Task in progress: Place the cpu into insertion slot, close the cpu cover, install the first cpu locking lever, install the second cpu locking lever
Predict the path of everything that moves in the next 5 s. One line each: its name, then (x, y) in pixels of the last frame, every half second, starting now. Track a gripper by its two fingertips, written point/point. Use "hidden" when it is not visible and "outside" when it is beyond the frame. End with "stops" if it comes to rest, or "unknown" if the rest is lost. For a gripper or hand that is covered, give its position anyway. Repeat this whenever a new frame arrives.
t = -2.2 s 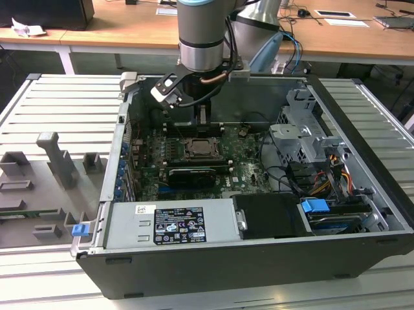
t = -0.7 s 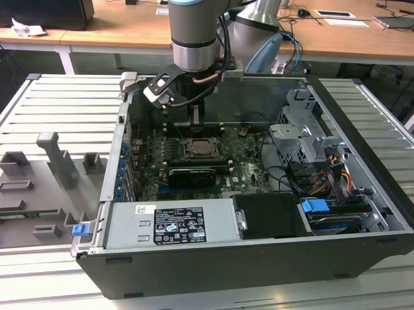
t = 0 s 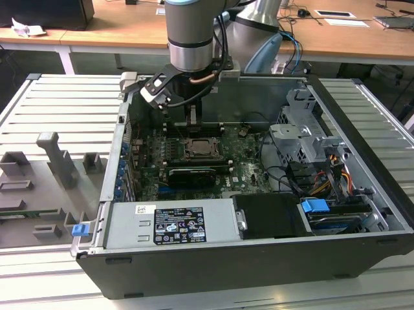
gripper: (194, 140)/(194, 140) (194, 140)/(194, 140) (194, 140)/(194, 140) (194, 138)/(194, 138) (195, 136)/(195, 136) (195, 134)/(195, 133) (195, 130)/(195, 130) stops

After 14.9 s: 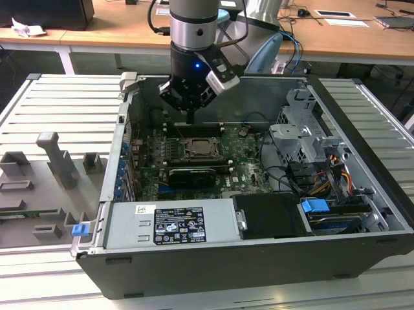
gripper: (190, 125)/(189, 125) (189, 125)/(189, 125) (190, 126)/(189, 126) (190, 127)/(189, 127) (188, 128)/(188, 128) (188, 128)/(187, 128) (187, 128)/(187, 128) (179, 129)/(178, 129) (173, 130)/(172, 130) (168, 130)/(167, 130) (166, 129)/(166, 129)

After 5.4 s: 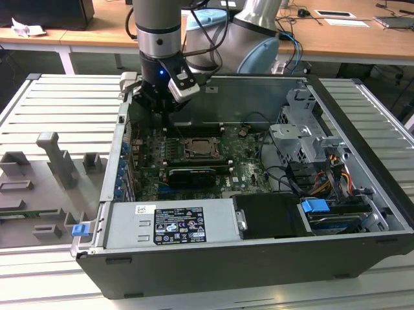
metal cpu locking lever: (178, 130) (180, 130) (182, 130) (184, 129) (187, 129) (189, 129) (192, 130) (195, 131) stops
gripper: (166, 127)/(165, 127) (166, 127)/(166, 127) (171, 126)/(171, 126) (177, 126)/(176, 126) (181, 126)/(181, 126) (185, 126)/(185, 126) (190, 126)/(190, 126) (191, 125)/(191, 125) (192, 127)/(192, 127) stops

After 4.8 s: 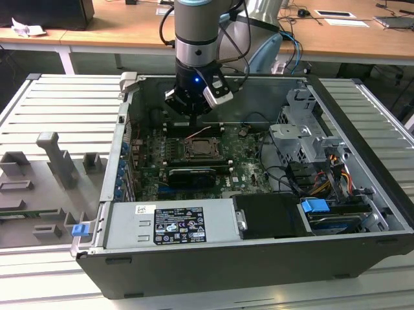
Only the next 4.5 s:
gripper: (193, 128)/(192, 128) (193, 128)/(193, 128) (196, 129)/(196, 129) (197, 130)/(197, 130) (199, 131)/(199, 131) (201, 133)/(201, 133) (204, 135)/(204, 135) (205, 136)/(205, 136) stops

